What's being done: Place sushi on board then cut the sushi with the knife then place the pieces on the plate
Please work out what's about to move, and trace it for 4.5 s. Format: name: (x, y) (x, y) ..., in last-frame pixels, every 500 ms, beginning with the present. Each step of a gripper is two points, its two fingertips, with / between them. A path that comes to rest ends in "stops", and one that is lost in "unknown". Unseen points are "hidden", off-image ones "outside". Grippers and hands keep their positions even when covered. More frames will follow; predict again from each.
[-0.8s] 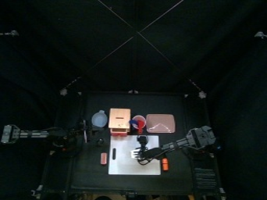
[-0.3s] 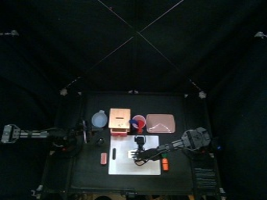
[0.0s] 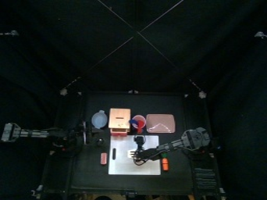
robot's left gripper: (101, 131)/(101, 131) (102, 131)/(102, 131) (101, 125)/(101, 125) stops
robot's right gripper: (134, 153)/(143, 153) (138, 155)/(147, 152) (150, 160)/(157, 152) (154, 141)/(157, 132) (148, 134)/(148, 125) (143, 135)/(143, 125) (140, 135)/(140, 125) (140, 132)/(140, 123) (141, 129)/(141, 123) (140, 128)/(140, 122)

